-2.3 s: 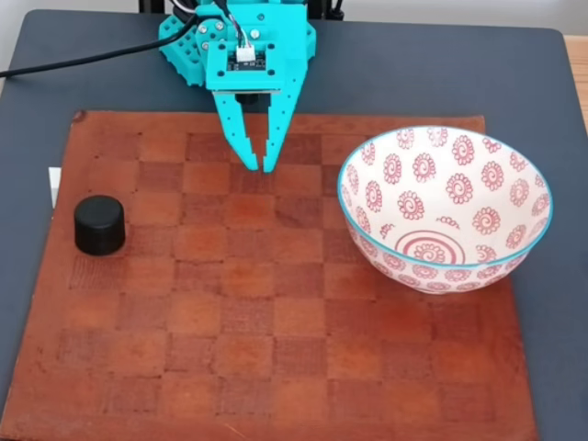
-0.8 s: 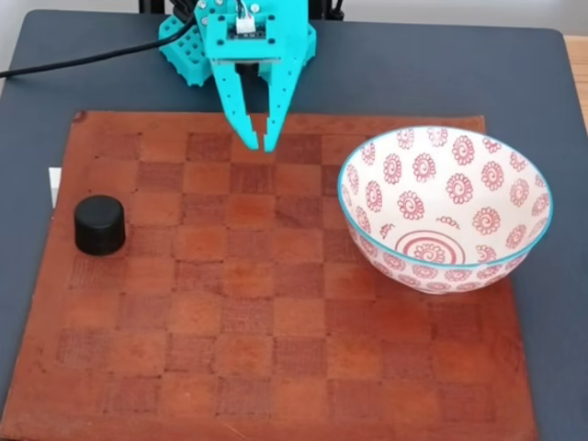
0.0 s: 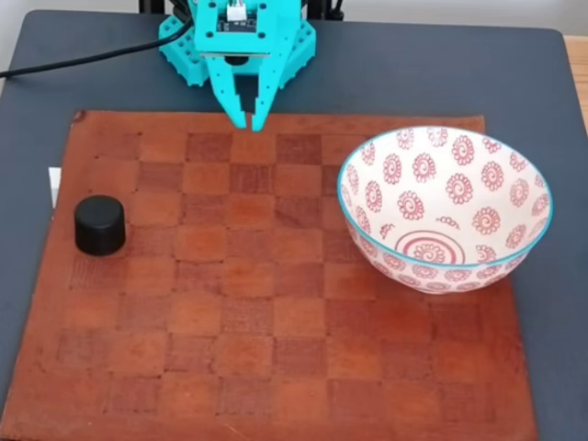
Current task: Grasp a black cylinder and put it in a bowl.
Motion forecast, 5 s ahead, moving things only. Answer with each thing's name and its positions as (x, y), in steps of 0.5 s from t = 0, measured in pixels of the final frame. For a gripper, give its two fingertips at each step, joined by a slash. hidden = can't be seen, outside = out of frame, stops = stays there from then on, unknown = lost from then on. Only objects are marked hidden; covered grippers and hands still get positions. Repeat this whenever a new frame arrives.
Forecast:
turquoise gripper: (242, 127)/(256, 130) (218, 118)/(232, 120) (127, 161)/(219, 157) (51, 174)/(153, 171) (51, 204)/(150, 199) (52, 227)/(144, 220) (53, 234)/(138, 225) (53, 241)/(131, 230) (58, 245)/(130, 233) (66, 243)/(126, 233) (72, 242)/(125, 232)

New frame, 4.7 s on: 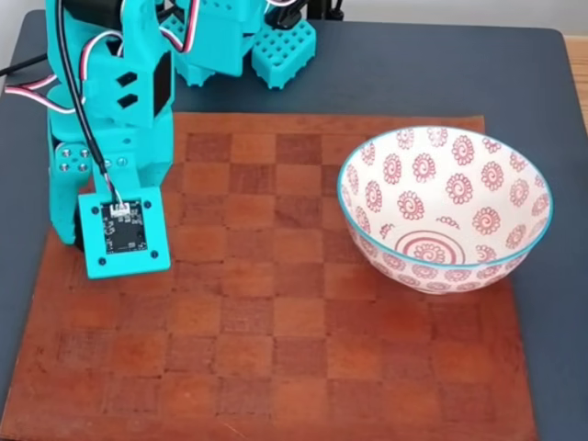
black cylinder: (99, 225) (102, 223) (106, 178) (199, 109) (358, 84) (447, 134) (429, 229) (430, 235) (431, 241) stops
turquoise gripper: (69, 243)/(125, 232) (74, 241)/(126, 232) (78, 193)/(131, 187) (169, 129)/(225, 121) (328, 106)/(385, 94) (416, 158)/(471, 142) (401, 196)/(466, 180) (385, 144)/(421, 135) (351, 95)/(366, 92) (271, 74)/(285, 74) (268, 110)/(281, 112)

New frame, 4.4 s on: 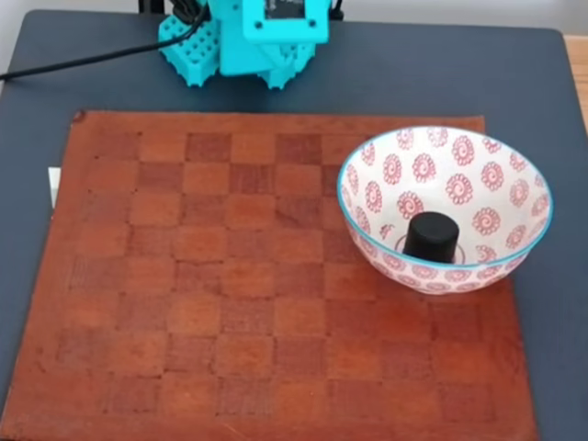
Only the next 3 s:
turquoise gripper: (272, 67)/(286, 67) (268, 103)/(282, 104) (265, 139)/(279, 141) (254, 162)/(268, 164) (250, 159)/(265, 162) (248, 161)/(263, 164) (249, 167)/(263, 170)

